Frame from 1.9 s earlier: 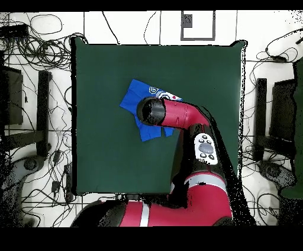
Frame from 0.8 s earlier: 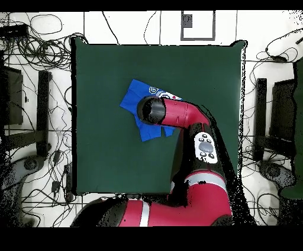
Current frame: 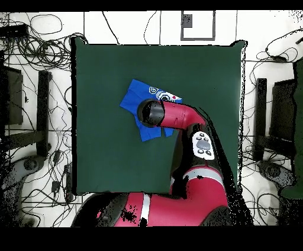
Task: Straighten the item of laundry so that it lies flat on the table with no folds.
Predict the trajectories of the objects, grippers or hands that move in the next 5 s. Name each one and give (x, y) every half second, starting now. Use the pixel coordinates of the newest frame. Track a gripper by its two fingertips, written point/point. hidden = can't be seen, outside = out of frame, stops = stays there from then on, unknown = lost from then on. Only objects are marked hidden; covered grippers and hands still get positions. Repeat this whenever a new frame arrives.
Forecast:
gripper: (152, 106)/(160, 108) (152, 106)/(160, 108) (152, 106)/(160, 108) (156, 107)/(156, 107) (156, 107)/(156, 107) (156, 107)/(156, 107) (157, 109)/(157, 109) (161, 109)/(161, 109) (161, 109)/(161, 109) (162, 111)/(162, 111) (166, 113)/(166, 113)

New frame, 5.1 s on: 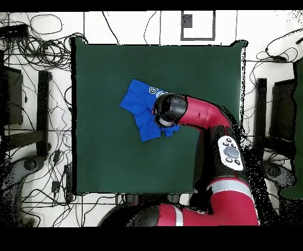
blue printed T-shirt: (153, 110) (153, 110) (153, 110) (154, 110) (155, 110) (157, 110) (159, 110) stops
gripper: (166, 113)/(166, 113) (171, 113)/(171, 113) (176, 112)/(176, 112) (179, 109)/(179, 109) (187, 107)/(187, 107) (197, 107)/(197, 107) (200, 109)/(200, 109) (200, 111)/(200, 111) (202, 110)/(202, 110) (205, 110)/(205, 110) (202, 109)/(206, 111)

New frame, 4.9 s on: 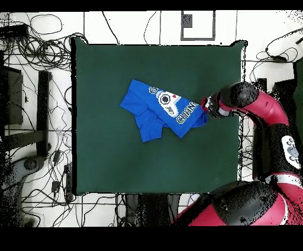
gripper: (205, 110)/(205, 110) (199, 107)/(207, 110) (200, 107)/(207, 110) (204, 105)/(212, 108) (214, 107)/(224, 109) (214, 106)/(225, 108) (201, 103)/(212, 104) (189, 107)/(199, 108) (187, 115)/(197, 115) (186, 119)/(196, 120) (184, 118)/(194, 118)

